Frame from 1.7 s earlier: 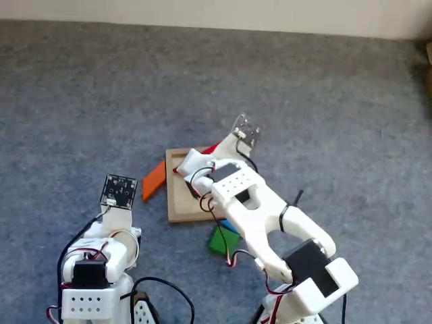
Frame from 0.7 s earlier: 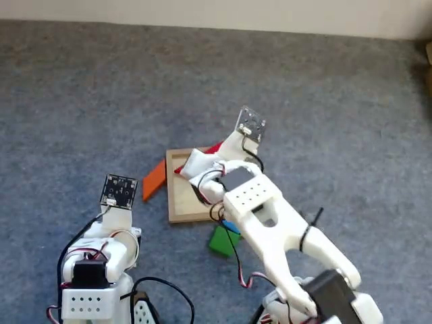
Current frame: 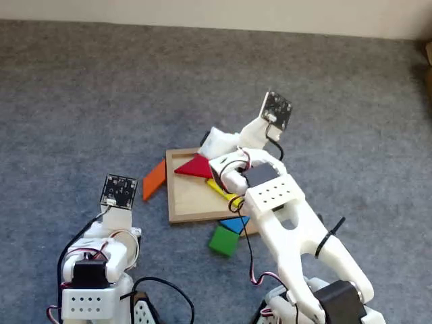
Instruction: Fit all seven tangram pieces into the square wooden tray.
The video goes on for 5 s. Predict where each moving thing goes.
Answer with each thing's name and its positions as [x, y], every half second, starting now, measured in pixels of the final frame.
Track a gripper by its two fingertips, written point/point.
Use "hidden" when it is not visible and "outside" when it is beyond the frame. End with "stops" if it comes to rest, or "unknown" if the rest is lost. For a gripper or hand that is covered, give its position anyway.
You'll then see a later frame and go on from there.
red triangle: [204, 164] [204, 164] [204, 166] [205, 170] [205, 175] [205, 176] [204, 177] [203, 177] [203, 177] [203, 174] [204, 172]
right gripper: [215, 144]/[221, 147] [212, 149]/[219, 151] [213, 152]/[219, 154] [215, 155]/[221, 157] [218, 158]/[224, 159] [215, 165]/[222, 167] [210, 177]/[216, 178] [206, 187]/[212, 188] [205, 194]/[211, 194] [201, 189]/[207, 189] [198, 184]/[204, 184]

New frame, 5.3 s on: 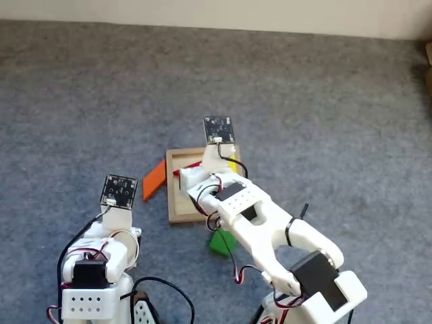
red triangle: [204, 170] [205, 168] [205, 166] [206, 164] [206, 164] [204, 165] [204, 165] [206, 165] [212, 166] [217, 168] [221, 174]
right gripper: [196, 181]/[202, 180] [205, 176]/[211, 175] [214, 170]/[220, 171] [220, 167]/[226, 168] [215, 172]/[221, 173] [210, 176]/[216, 176] [209, 175]/[215, 175] [208, 172]/[214, 172] [213, 172]/[219, 172] [218, 171]/[224, 171] [224, 173]/[230, 173]

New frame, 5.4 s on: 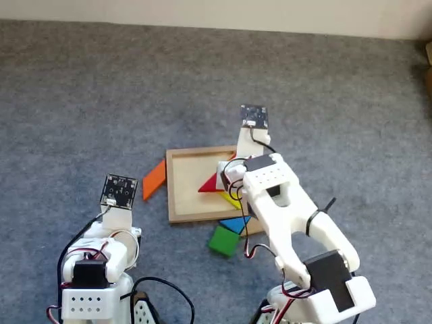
red triangle: [224, 178] [215, 181] [200, 176] [200, 176] [202, 175] [203, 175] [203, 175] [203, 175] [203, 175] [202, 170] [201, 166]
right gripper: [229, 175]/[236, 175] [221, 178]/[227, 178] [209, 167]/[215, 168] [211, 164]/[217, 165] [216, 163]/[222, 165] [218, 156]/[224, 157] [202, 181]/[208, 181] [193, 192]/[200, 191] [195, 182]/[201, 181] stops

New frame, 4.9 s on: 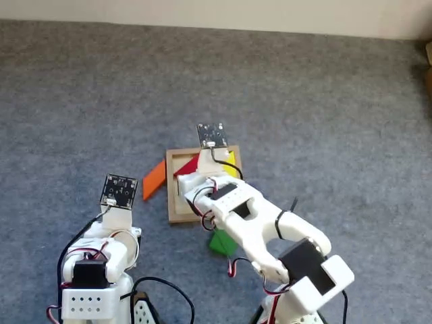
red triangle: [201, 166] [202, 164] [203, 162] [205, 157] [205, 163] stops
right gripper: [194, 186]/[200, 185] [186, 170]/[192, 169] [214, 158]/[220, 159] [216, 156]/[222, 157] [223, 159]/[229, 160] [223, 158]/[229, 159] [236, 182]/[242, 182] [237, 190]/[243, 189] [238, 198]/[244, 197] [239, 206]/[246, 205] [243, 218]/[252, 215]

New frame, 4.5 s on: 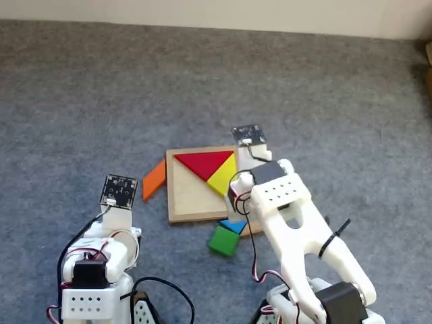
small blue triangle: [236, 223] [236, 223] [236, 223] [236, 223] [235, 223] [233, 223] [231, 223] [231, 223] [231, 223] hidden [218, 223]
right gripper: [239, 206]/[246, 205] [243, 218]/[252, 215] [246, 226]/[259, 222] [245, 232]/[260, 227] [243, 234]/[260, 229] [241, 234]/[258, 229] [238, 234]/[256, 229] [237, 235]/[255, 228] [236, 234]/[253, 225] [234, 232]/[250, 223] [236, 231]/[250, 223]

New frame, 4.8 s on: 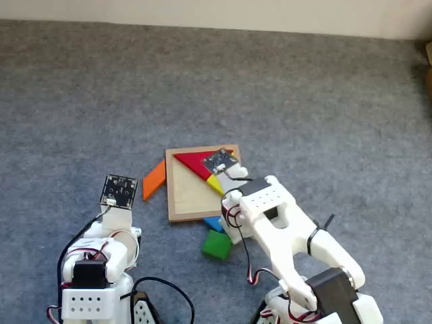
small tan triangle: hidden hidden hidden hidden hidden hidden [224, 199] [220, 199] [214, 198] [209, 198] [208, 197]
small blue triangle: [218, 223] [217, 222] [216, 222] [216, 222] [215, 222] [212, 222] [209, 222] stops
right gripper: [235, 231]/[249, 222] [238, 232]/[251, 224] [239, 234]/[252, 224] [234, 234]/[246, 223] [227, 231]/[238, 221] [224, 219]/[234, 209] [221, 206]/[230, 197] [216, 204]/[225, 194] [212, 203]/[219, 193] [207, 203]/[214, 192] [205, 202]/[213, 192]

